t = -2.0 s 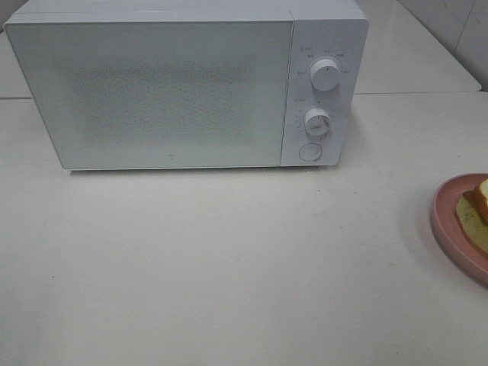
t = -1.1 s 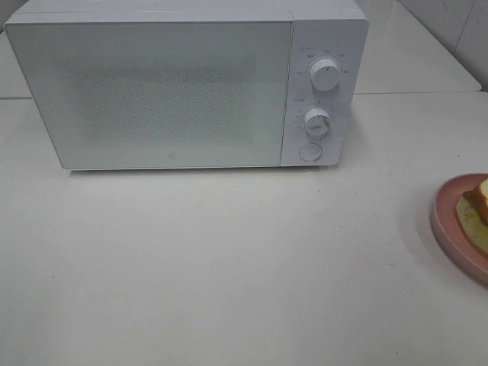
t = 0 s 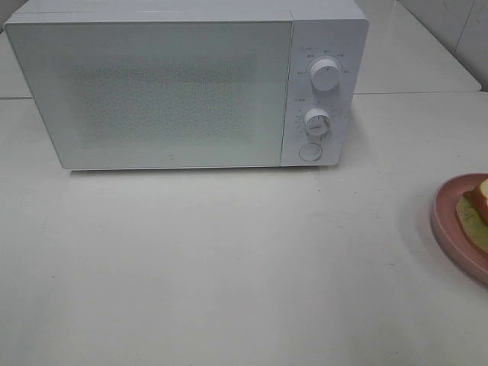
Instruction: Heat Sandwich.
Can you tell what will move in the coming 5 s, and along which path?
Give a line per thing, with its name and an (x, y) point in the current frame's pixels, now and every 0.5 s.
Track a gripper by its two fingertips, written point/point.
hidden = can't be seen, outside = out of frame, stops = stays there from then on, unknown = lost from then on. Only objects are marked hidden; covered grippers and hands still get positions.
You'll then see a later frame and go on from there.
black robot gripper: outside outside outside (445, 61)/(486, 65) (414, 99)/(473, 99) (378, 138)/(442, 135) (362, 162)/(426, 160) (361, 169)/(418, 180) (380, 148)/(416, 194) (383, 155)/(380, 198) (382, 174)/(382, 180)

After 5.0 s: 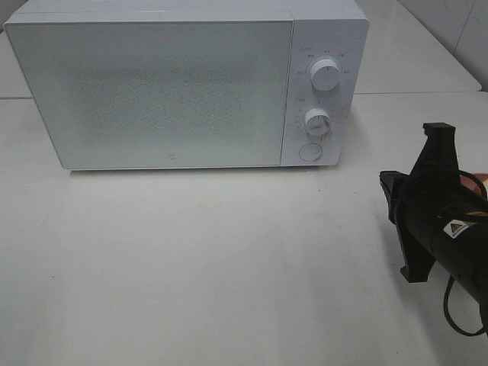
white microwave door: (159, 95) (159, 95) (159, 95) (159, 95) (159, 95) (159, 95) (159, 95) (152, 119) (103, 162) (94, 167) (85, 171)
black robot gripper: (382, 174)/(382, 180) (350, 167)/(350, 172) (326, 155)/(326, 160) (315, 152)/(315, 157) (312, 148)/(312, 153) (308, 148)/(308, 153) (310, 148)/(310, 153) (307, 149)/(307, 154) (307, 149)/(307, 154) (309, 157)/(309, 162) (311, 165)/(310, 171)

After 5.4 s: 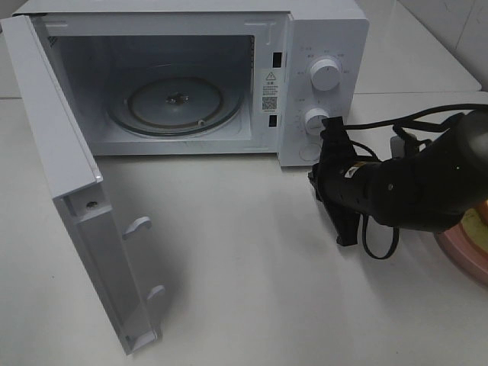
black robot gripper: (312, 172)/(311, 178) (335, 212)/(351, 210) (359, 253)/(391, 241) (386, 284)/(432, 265) (414, 276)/(465, 252) (394, 258)/(454, 233) (414, 246)/(474, 219) (433, 224)/(486, 203) (427, 236)/(485, 219) (423, 252)/(480, 238) (427, 258)/(473, 245)

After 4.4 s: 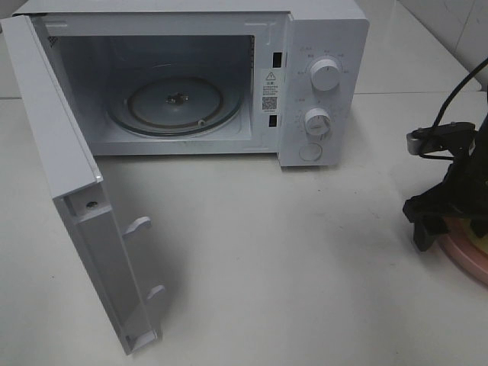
pink plate with sandwich: (486, 229) (486, 229) (486, 229) (486, 228) (486, 228) (486, 230) (486, 237) (486, 223) (486, 223) hidden (468, 248)
black robot gripper: (422, 250)/(480, 236) (423, 259)/(478, 246) (441, 251)/(454, 242) (444, 251)/(456, 242) (448, 253)/(459, 243) (452, 259)/(462, 247) (457, 275)/(467, 261) (463, 268)/(472, 255) (472, 280)/(479, 267) (471, 290)/(477, 277) (453, 308)/(458, 296)

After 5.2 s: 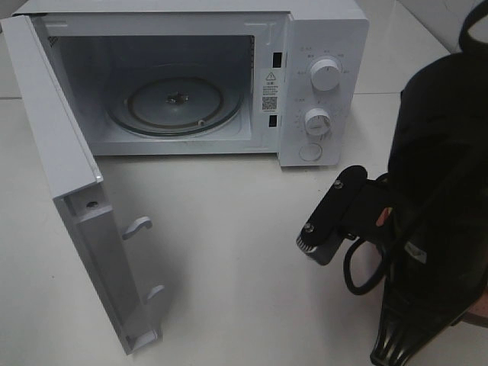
pink plate with sandwich: (468, 248) (416, 248) (360, 225) (334, 204) (308, 184) (289, 182) (272, 185) (259, 186) (254, 185) (249, 189) (234, 175)
black robot gripper: (445, 316)/(450, 303) (413, 328)/(416, 315) (381, 303)/(384, 290) (364, 272)/(366, 259) (346, 241)/(349, 229) (333, 233)/(337, 221) (322, 230)/(325, 218) (313, 227)/(316, 216) (307, 226)/(310, 214) (303, 230)/(306, 218) (283, 216)/(286, 205)

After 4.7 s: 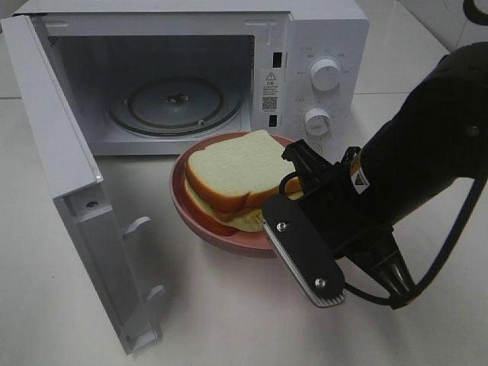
pink plate with sandwich: (247, 190) (227, 168) (211, 155) (199, 151) (187, 138) (179, 119) (182, 115) (185, 106) (188, 98) (188, 91) (189, 90)
black robot gripper: (301, 231)/(304, 220) (274, 209)/(277, 198) (252, 194)/(255, 184) (234, 187)/(237, 176) (217, 172)/(220, 162) (205, 155)/(208, 145) (200, 147)/(203, 138) (195, 137)/(197, 128) (191, 129)/(193, 119) (189, 121)/(190, 112) (187, 119)/(189, 110)

